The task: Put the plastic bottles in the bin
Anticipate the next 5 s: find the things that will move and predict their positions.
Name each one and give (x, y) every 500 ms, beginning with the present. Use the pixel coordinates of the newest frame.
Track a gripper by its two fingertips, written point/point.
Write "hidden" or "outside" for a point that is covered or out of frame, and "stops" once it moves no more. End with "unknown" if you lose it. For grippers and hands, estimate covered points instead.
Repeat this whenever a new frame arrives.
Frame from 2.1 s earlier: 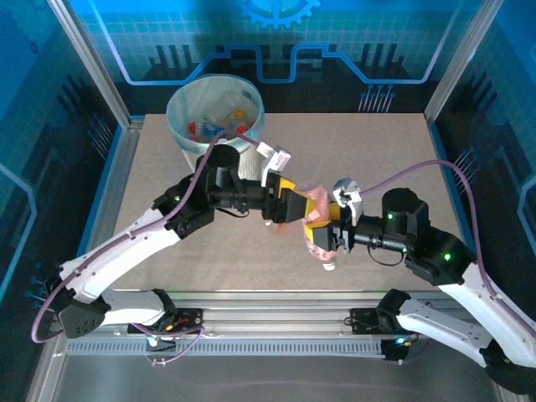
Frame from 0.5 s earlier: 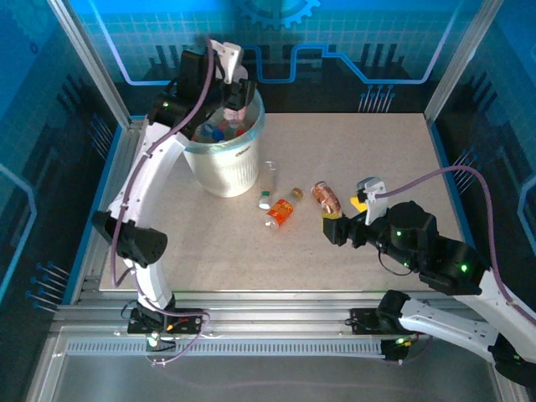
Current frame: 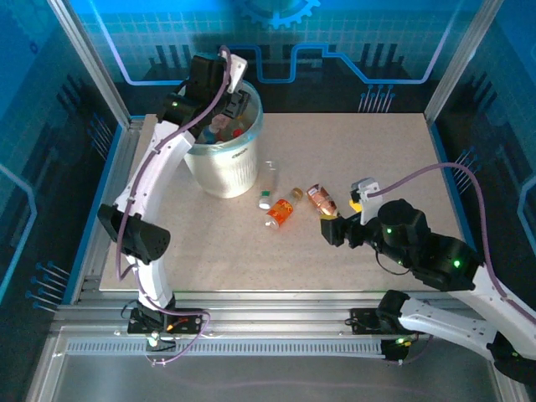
pink plastic bottle: (224, 112) (219, 115) (204, 115) (204, 118) (203, 120) (204, 127) (205, 129) (205, 128) (204, 122) stops
white bin with blue liner: (215, 137) (210, 139) (210, 139) (210, 139) (210, 139) (204, 141) stops
robot's left gripper: (220, 86)/(240, 96) (215, 82)/(235, 93) (192, 77)/(213, 88) (200, 97)/(227, 110) (191, 90)/(213, 95) (206, 114)/(224, 117) (212, 114)/(233, 114) (198, 98)/(223, 100) (224, 173)/(245, 184) (219, 189)/(238, 201) (219, 189)/(239, 201)
robot's right gripper: (323, 216)/(350, 203) (326, 218)/(352, 206) (329, 219)/(355, 208) (335, 219)/(362, 211) (331, 219)/(358, 211) (331, 220)/(358, 211) (329, 220)/(356, 212) (322, 219)/(354, 211) (318, 210)/(345, 201) (317, 210)/(338, 202) (319, 211)/(334, 205)

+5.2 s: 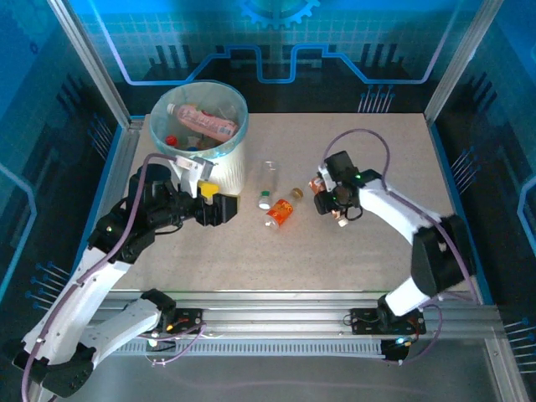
brown-labelled plastic bottle: (327, 200) (323, 205) (306, 214) (288, 210) (271, 202) (234, 152) (189, 106) (177, 109) (183, 129) (187, 135) (189, 137)
robot's left gripper: (220, 188)/(240, 199) (251, 184)/(266, 189) (281, 196)/(292, 205) (288, 198)/(295, 206) (267, 187)/(277, 193) (228, 142)/(244, 147) (178, 93)/(196, 91) (166, 103)/(179, 95) (151, 104)/(169, 94) (200, 130)/(215, 129) (196, 106)/(207, 106)
robot's right gripper: (322, 205)/(337, 200) (319, 210)/(333, 204) (299, 226)/(310, 217) (283, 231)/(293, 220) (275, 228)/(291, 210) (307, 215)/(329, 197) (317, 214)/(339, 202) (324, 217)/(347, 207) (324, 218)/(348, 208) (315, 218)/(338, 209) (313, 220)/(337, 212)

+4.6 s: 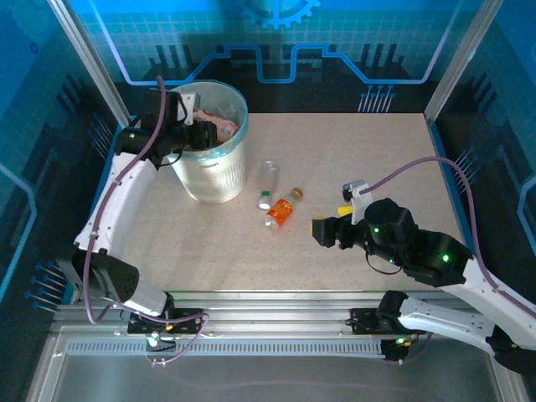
orange-labelled plastic bottle: (283, 209) (283, 209) (283, 209) (283, 209) (283, 209) (283, 209) (282, 210) (283, 214) (284, 219) (281, 219) (268, 223)
robot's left gripper: (198, 132)/(213, 132) (196, 100)/(206, 100) (190, 125)/(197, 125) (191, 130)/(199, 130) (176, 129)/(196, 132) (208, 196)/(224, 205) (209, 197)/(225, 206) (211, 197)/(228, 206) (222, 178)/(239, 183) (238, 168)/(251, 169) (260, 178)/(269, 182)
robot's right gripper: (315, 219)/(338, 210) (311, 221)/(335, 212) (311, 222)/(335, 214) (303, 224)/(329, 216) (280, 206)/(313, 204) (272, 213)/(299, 213) (275, 214)/(298, 217) (280, 219)/(297, 220) (282, 232)/(300, 229) (281, 240)/(296, 231) (267, 246)/(280, 235)

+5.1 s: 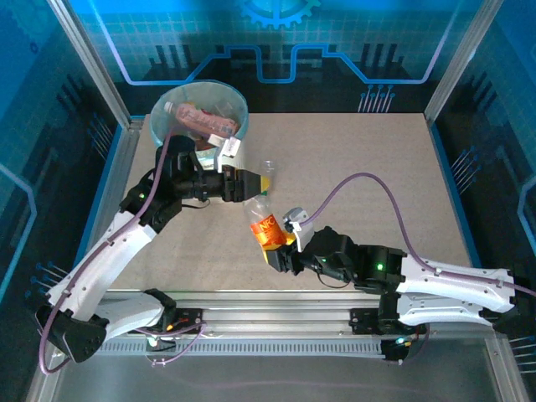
orange-labelled plastic bottle: (265, 224) (273, 219) (240, 161) (214, 116) (215, 122) (217, 128) (218, 132) (220, 132) stops
robot's left gripper: (260, 179)/(269, 182) (260, 183)/(268, 187) (254, 166)/(260, 169) (188, 83)/(201, 83) (203, 101)/(216, 105) (226, 117)/(236, 122) (221, 111)/(234, 116) (226, 116)/(232, 118) (201, 122)/(214, 125) (208, 193)/(224, 201) (197, 193)/(215, 198)
robot's right gripper: (267, 246)/(280, 235) (274, 240)/(287, 229) (267, 236)/(294, 216) (278, 222)/(310, 206) (284, 221)/(317, 206) (276, 225)/(309, 209) (274, 224)/(307, 208) (280, 223)/(313, 210) (290, 199)/(323, 199) (256, 190)/(286, 188) (256, 186)/(281, 185)

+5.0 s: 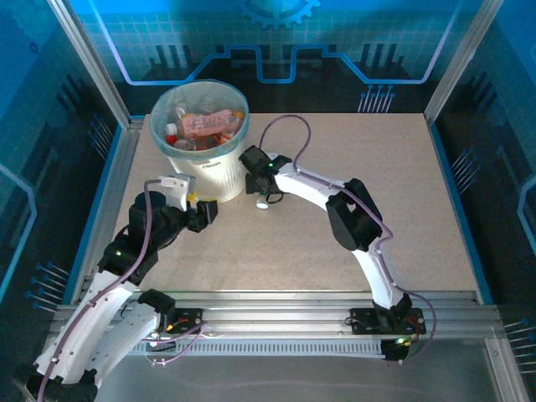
clear bottle with green band: (265, 183) (271, 197) (277, 210) (291, 217) (294, 220) (282, 209) (242, 155) (211, 114) (213, 122) stops
robot's left gripper: (197, 193)/(215, 198) (195, 192)/(214, 198) (207, 186)/(227, 191) (255, 200)/(270, 205) (282, 203)/(296, 208) (277, 195)/(290, 198) (203, 95)/(223, 95) (205, 95)/(224, 102) (209, 100)/(227, 112) (209, 106)/(232, 122) (211, 93)/(237, 103)
robot's right gripper: (256, 186)/(281, 185) (267, 193)/(284, 192) (271, 217)/(286, 212) (280, 229)/(295, 220) (281, 233)/(296, 223) (279, 235)/(308, 218) (295, 223)/(329, 209) (293, 216)/(327, 201) stops

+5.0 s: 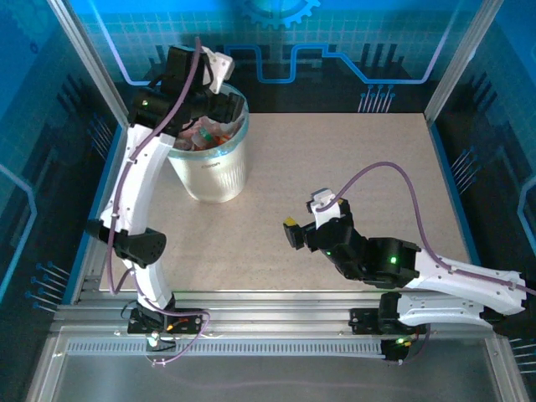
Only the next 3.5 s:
robot's left gripper: (211, 92)/(237, 103) (212, 104)/(232, 110) (204, 114)/(223, 118) (182, 97)/(214, 100) (148, 191)/(178, 187) (160, 204)/(187, 200) (175, 195)/(203, 195) (171, 191)/(199, 189)
robot's right gripper: (292, 218)/(326, 202) (290, 219)/(324, 205) (290, 219)/(323, 205) (295, 213)/(331, 201) (366, 183)/(403, 190) (363, 211)/(393, 213) (345, 198)/(372, 193) (346, 189)/(374, 185)

